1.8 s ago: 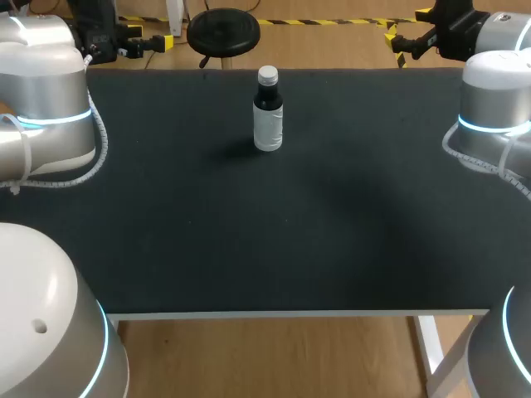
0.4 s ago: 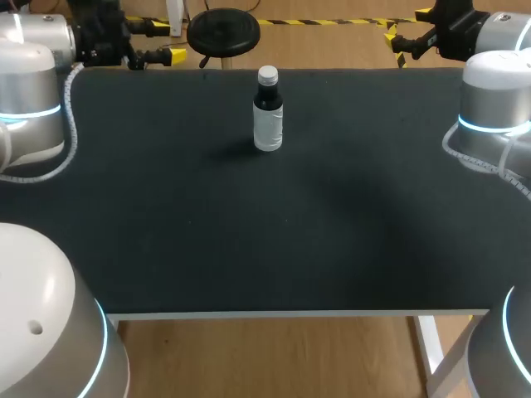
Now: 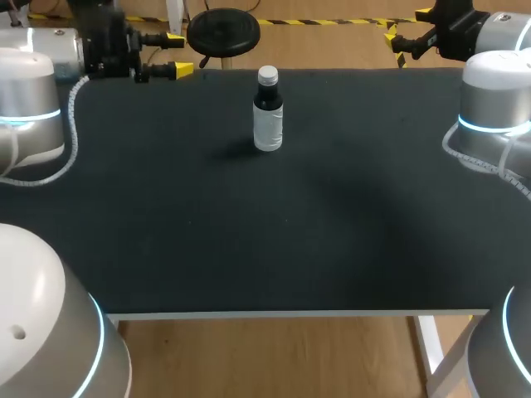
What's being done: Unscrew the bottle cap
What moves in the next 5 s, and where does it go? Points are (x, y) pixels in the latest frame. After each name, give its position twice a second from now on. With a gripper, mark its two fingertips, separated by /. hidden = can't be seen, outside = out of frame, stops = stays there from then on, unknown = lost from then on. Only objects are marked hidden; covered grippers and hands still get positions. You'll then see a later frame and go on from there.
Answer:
robot's left gripper: (185, 40)/(192, 62) (193, 44)/(196, 65) (195, 45)/(198, 66) (221, 58)/(221, 81) (240, 69)/(239, 93) (255, 72)/(252, 96) (264, 76)/(260, 99) (274, 78)/(268, 101) (275, 76)/(269, 99) (276, 76)/(269, 99) (276, 77)/(271, 94)

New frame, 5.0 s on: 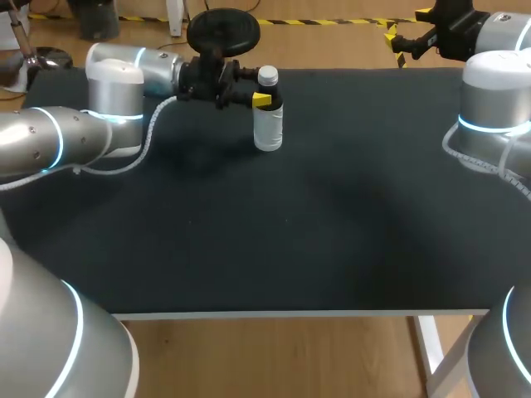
robot's left gripper: (276, 77)/(271, 94) (273, 78)/(270, 89) (269, 76)/(267, 87) stops
robot's right gripper: (386, 36)/(413, 15) (386, 36)/(413, 15) (386, 36)/(413, 15) (386, 36)/(413, 15) (386, 36)/(413, 15) (365, 39)/(387, 20) (329, 48)/(351, 28) (301, 67)/(325, 44) (280, 74)/(306, 52) (265, 76)/(293, 55) (247, 78)/(276, 59)

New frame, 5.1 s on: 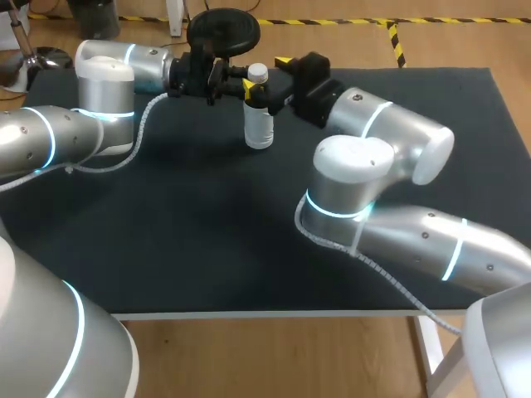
robot's right gripper: (245, 80)/(273, 61) (239, 81)/(267, 62) (237, 77)/(264, 59) (240, 72)/(259, 59) (245, 69)/(257, 61) (240, 75)/(265, 56) (243, 68)/(258, 57) (243, 67)/(253, 58) (247, 68)/(254, 59) (250, 68)/(253, 57) (249, 71)/(248, 60)

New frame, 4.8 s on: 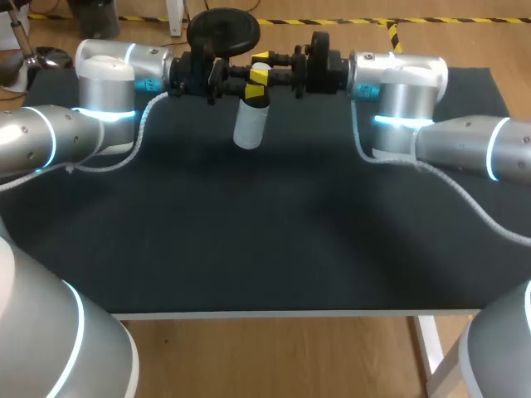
white bottle cap: (261, 72) (261, 71) (261, 69) (296, 70) (339, 72) (357, 84) (356, 102) (356, 120) (356, 127) stops
robot's left gripper: (267, 75)/(264, 85) (267, 75)/(264, 85) (266, 76)/(264, 87) (266, 75)/(264, 86) (266, 75)/(264, 86) (266, 75)/(264, 86) (266, 75)/(264, 86) (266, 75)/(264, 86) (268, 71)/(263, 90) (268, 69)/(261, 93) (255, 72)/(248, 97)
robot's right gripper: (249, 71)/(249, 60) (252, 72)/(248, 61) (253, 72)/(245, 62) (273, 43)/(266, 32) (335, 51)/(329, 40) (351, 98)/(348, 89) (349, 111)/(347, 102) (348, 115)/(347, 100) (347, 113)/(349, 93) stops

